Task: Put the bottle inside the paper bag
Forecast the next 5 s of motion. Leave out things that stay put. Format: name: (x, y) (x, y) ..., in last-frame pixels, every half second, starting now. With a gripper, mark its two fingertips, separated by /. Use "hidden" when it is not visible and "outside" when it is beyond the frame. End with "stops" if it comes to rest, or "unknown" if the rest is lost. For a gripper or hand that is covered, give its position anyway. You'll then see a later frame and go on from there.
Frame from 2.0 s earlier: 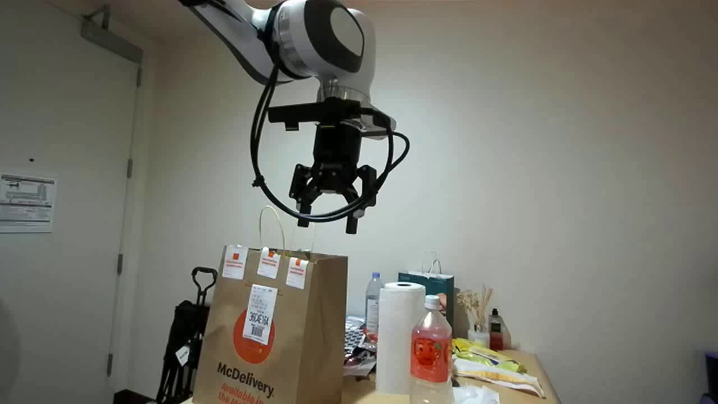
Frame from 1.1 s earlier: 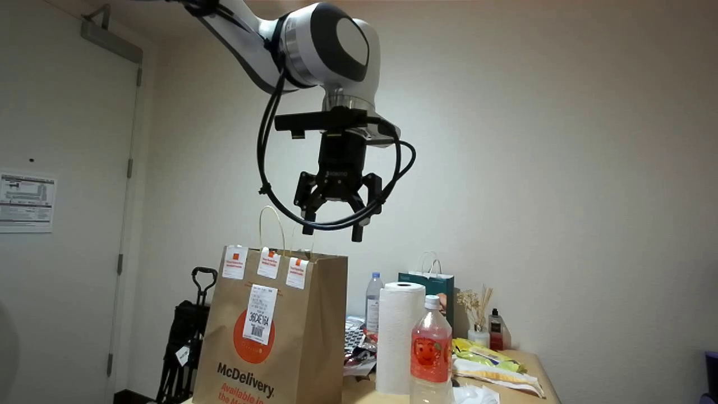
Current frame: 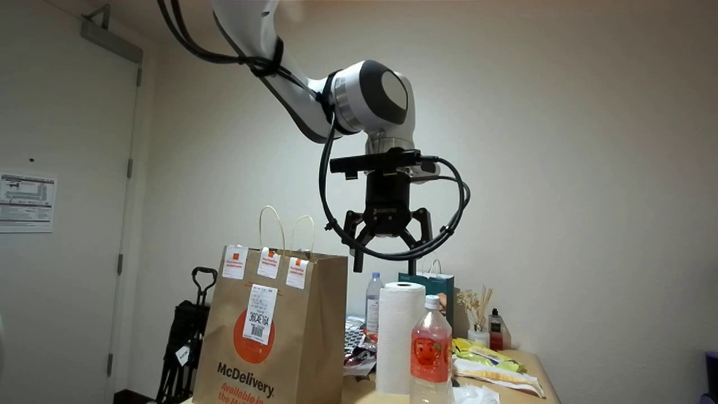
clear plastic bottle with red label: (431, 368) (431, 368) (431, 368) (431, 368) (431, 368) (431, 368) (431, 368) (431, 368) (423, 358) (417, 327) (408, 293)
gripper: (411, 276)/(361, 274) (414, 297)/(371, 290) (416, 299)/(374, 292) (446, 317)/(403, 310) (450, 312)/(409, 307) (450, 316)/(409, 310) (443, 316)/(413, 312) (439, 314)/(423, 313) (434, 303)/(418, 301) (427, 265)/(412, 263) (424, 254)/(409, 252)

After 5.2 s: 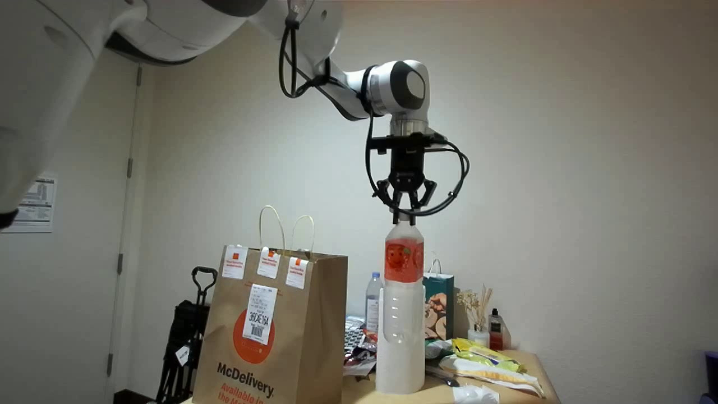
clear plastic bottle with red label: (404, 279) (394, 254) (384, 229) (364, 184) (350, 176) (335, 177) (289, 171) (270, 178) (286, 204) (287, 239) (285, 267)
gripper: (412, 227)/(398, 226) (392, 187)/(378, 187) (388, 179)/(375, 179) (362, 132)/(350, 135) (343, 130)/(331, 132) (334, 133)/(322, 134) (294, 125)/(280, 125) (276, 126)/(262, 125) (295, 157)/(282, 156) (298, 199)/(285, 197) (299, 206)/(277, 202)

